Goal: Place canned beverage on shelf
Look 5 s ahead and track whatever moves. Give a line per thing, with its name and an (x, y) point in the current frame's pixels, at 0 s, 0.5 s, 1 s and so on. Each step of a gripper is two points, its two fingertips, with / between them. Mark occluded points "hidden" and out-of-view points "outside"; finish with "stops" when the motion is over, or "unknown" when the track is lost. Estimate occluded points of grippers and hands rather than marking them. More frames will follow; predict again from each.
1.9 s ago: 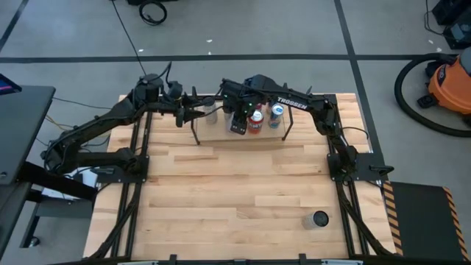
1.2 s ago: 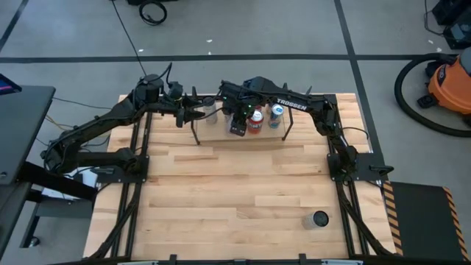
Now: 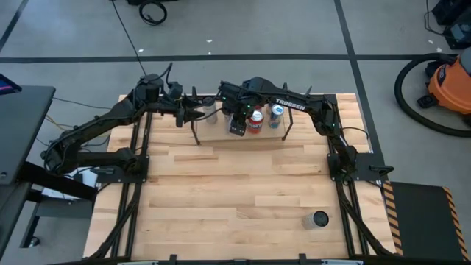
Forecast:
robot's right gripper: (236, 127)/(240, 115) (236, 125)/(241, 114) (236, 125)/(241, 112) (235, 127)/(240, 114) (233, 124)/(238, 111) (233, 130)/(239, 118) (225, 120)/(231, 107) (226, 119)/(232, 107) (227, 124)/(233, 111) (228, 126)/(235, 114) (224, 130)/(233, 119)

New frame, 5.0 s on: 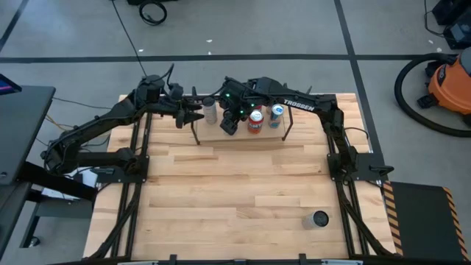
robot's left gripper: (202, 108)/(204, 116) (201, 111)/(202, 121) (203, 133)/(201, 145) (208, 144)/(204, 158) (212, 153)/(206, 167) (218, 162)/(212, 177) (220, 157)/(215, 172) (220, 155)/(216, 170) (217, 161)/(213, 175) stops
robot's right gripper: (224, 130)/(233, 119) (230, 128)/(237, 115) (251, 136)/(257, 118) (258, 159)/(264, 140) (266, 184)/(276, 167) (277, 203)/(290, 187) (278, 205)/(290, 189) (277, 204)/(289, 188) (282, 205)/(297, 193) (290, 211)/(305, 199) (292, 212)/(305, 200)

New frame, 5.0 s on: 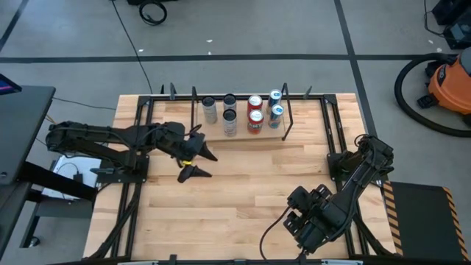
robot's left gripper: (217, 160)/(212, 175) (217, 168)/(210, 184) (217, 168)/(211, 183) (217, 168)/(211, 183) (217, 168)/(211, 183) (217, 168)/(211, 183) (217, 167)/(211, 183) (217, 167)/(211, 183) (217, 167)/(211, 183) (218, 167)/(211, 182) (215, 172)/(203, 187)
robot's right gripper: (292, 212)/(305, 200) (304, 223)/(317, 212) (306, 227)/(319, 215) (308, 233)/(320, 221) (319, 229)/(333, 220) (313, 222)/(327, 214) (307, 214)/(320, 205) (300, 209)/(313, 200) (296, 202)/(307, 195) (290, 200)/(300, 193) (261, 195)/(268, 184)

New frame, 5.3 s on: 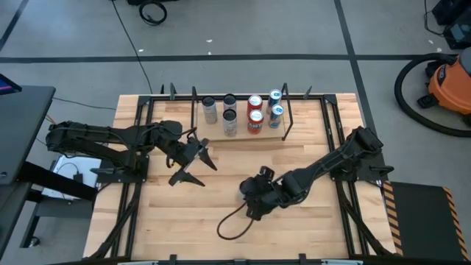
silver can with black lid: (246, 192) (241, 189) (236, 183) (233, 177) (233, 176) (233, 176) (233, 177) (233, 177) (233, 177) (232, 174) (232, 171)
robot's left gripper: (216, 170)/(205, 186) (220, 161)/(212, 177) (224, 167)/(218, 182) (234, 167)/(228, 182) (238, 165)/(234, 180) (238, 166)/(233, 181) (238, 168)/(233, 182) (238, 169)/(232, 184) (238, 169)/(233, 183) (239, 163)/(235, 178) (239, 160)/(236, 175)
robot's right gripper: (245, 198)/(250, 186) (242, 196)/(244, 183) (239, 188)/(240, 175) (235, 184)/(236, 171) (232, 181)/(233, 168) (232, 180)/(233, 168) (232, 180)/(233, 168) (233, 180)/(233, 168) stops

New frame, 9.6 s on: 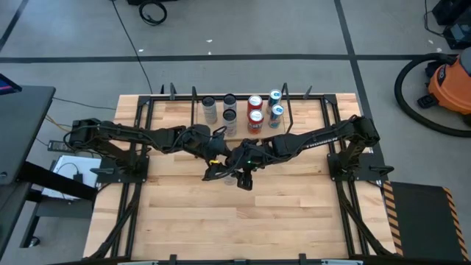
silver can with black lid: (230, 171) (230, 171) (230, 171) (226, 161) (217, 147) (211, 138) (209, 133) (208, 130) (208, 129) stops
robot's left gripper: (237, 161)/(234, 173) (236, 161)/(234, 173) (236, 161)/(233, 173) (230, 151)/(229, 163) (220, 132)/(221, 144) (209, 125)/(212, 136) (209, 117)/(212, 129) (208, 119)/(211, 130) (209, 118)/(212, 129) stops
robot's right gripper: (231, 173)/(233, 161) (231, 174)/(233, 160) (234, 173)/(236, 159) (240, 170)/(241, 155) (248, 171)/(248, 155) (251, 179)/(251, 162) (250, 176)/(250, 160) (249, 177)/(250, 161) (249, 178)/(250, 161) (250, 182)/(250, 166) (251, 183)/(251, 166)

